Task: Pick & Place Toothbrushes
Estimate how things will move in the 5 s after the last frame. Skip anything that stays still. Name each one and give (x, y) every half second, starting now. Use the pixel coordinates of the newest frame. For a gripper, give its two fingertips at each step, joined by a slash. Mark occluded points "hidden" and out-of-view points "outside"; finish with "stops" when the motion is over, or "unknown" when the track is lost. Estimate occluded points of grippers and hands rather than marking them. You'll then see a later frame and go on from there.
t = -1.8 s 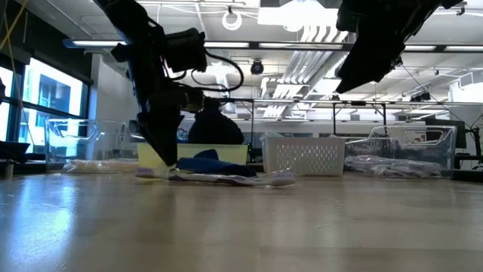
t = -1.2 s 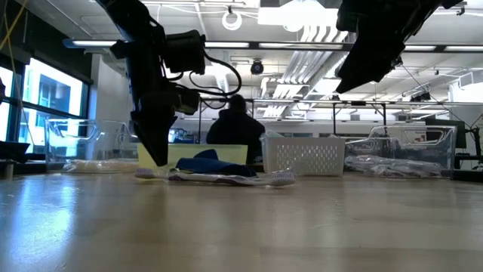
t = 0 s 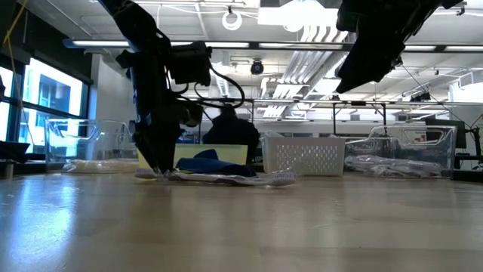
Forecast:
wrapped purple toothbrush: (189, 174) (187, 173) (192, 133) (203, 96) (235, 68) (251, 30) (252, 3) (258, 4) (262, 3) stops
blue cloth: (214, 165) (214, 164) (240, 132) (259, 108) (253, 133) (266, 179) stops
robot's left gripper: (156, 184)/(162, 184) (154, 185)/(156, 185) (156, 151)/(156, 151) (198, 90)/(198, 90) (215, 77)/(215, 77) (249, 24)/(249, 24) outside outside outside stops
robot's right gripper: (341, 76)/(340, 89) (341, 76)/(340, 89) (374, 64)/(364, 87) (366, 67)/(358, 89) (348, 56)/(342, 78) (312, 18)/(309, 45) outside outside outside outside outside

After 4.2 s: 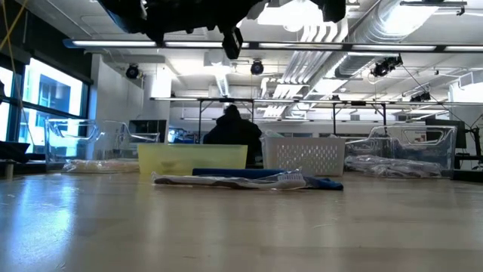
wrapped purple toothbrush: (263, 3) (263, 3) (264, 3) (268, 3) (275, 4) (291, 4) (318, 41) (348, 69) (371, 100) (378, 133) (374, 157)
robot's left gripper: outside outside outside outside outside (269, 7)/outside (257, 27)/(254, 15) (253, 35)/(251, 25) stops
robot's right gripper: outside outside outside outside outside outside (302, 24)/(302, 25) (334, 69)/(334, 70) (366, 94)/(367, 94) (368, 122)/(369, 122) (371, 131)/(383, 132)

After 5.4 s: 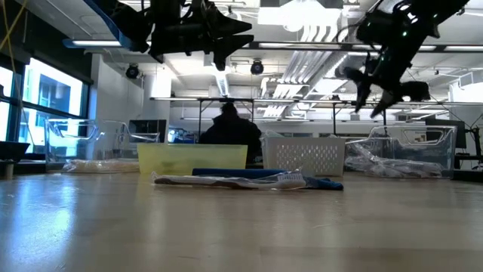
wrapped dark-and-white toothbrush: (229, 181) (229, 181) (229, 181) (229, 181) (229, 181) (229, 181) (229, 181) (230, 181) (230, 181) (246, 167) (282, 130)
robot's left gripper: (253, 37)/(251, 26) (253, 34)/(250, 25) (262, 13)/(257, 5) (255, 28)/(247, 20) (234, 56)/(223, 50) (239, 130)/(227, 126) (240, 151)/(229, 148) (228, 163)/(217, 163) (212, 181)/(203, 182) (210, 182)/(206, 182) (228, 164)/(227, 163)
robot's right gripper: (360, 114)/(375, 118) (324, 44)/(327, 52) (321, 22)/(321, 31) (319, 26)/(319, 34) (315, 39)/(315, 47) (315, 39)/(316, 48) (316, 42)/(316, 50) (316, 42)/(316, 50) (316, 42)/(316, 50) (316, 42)/(316, 50) (319, 35)/(318, 44)

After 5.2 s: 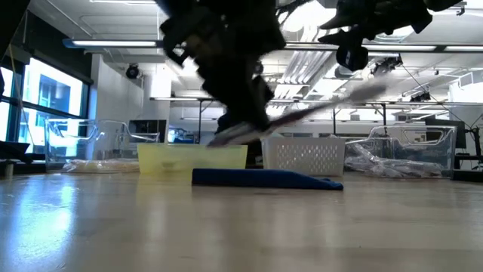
wrapped dark-and-white toothbrush: (297, 116) (326, 24) (304, 3) hidden hidden hidden hidden (303, 2) (301, 1) (311, 4) (357, 25)
robot's left gripper: (262, 128)/(261, 127) (312, 36)/(311, 35) outside outside outside outside outside outside outside outside outside
robot's right gripper: (321, 29)/(320, 39) outside/(338, 8) outside/(344, 0) outside outside outside outside outside outside outside (350, 19)/(351, 19)

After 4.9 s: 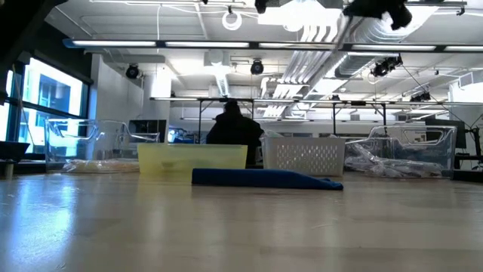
wrapped dark-and-white toothbrush: (350, 15) (383, 66) (383, 103) (381, 140) (377, 157) stops
robot's right gripper: (341, 6)/(342, 6) (374, 61)/(375, 62) (377, 98)/(378, 98) (372, 127)/(375, 127) (365, 122)/(377, 123) (350, 75)/(352, 77) (332, 44)/(332, 44) (328, 14)/(328, 14) outside outside outside

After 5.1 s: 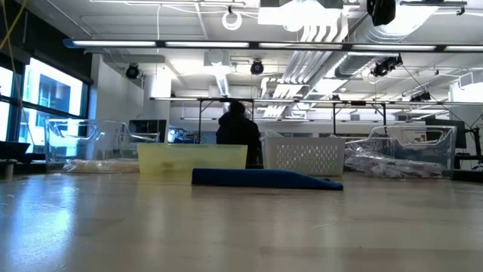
robot's left gripper: outside outside outside outside outside outside outside outside (120, 18)/(120, 18) (118, 31)/(118, 31) (116, 33)/(116, 33)
robot's right gripper: outside outside outside outside outside outside outside outside outside (391, 4)/(391, 4) (384, 33)/(384, 33)

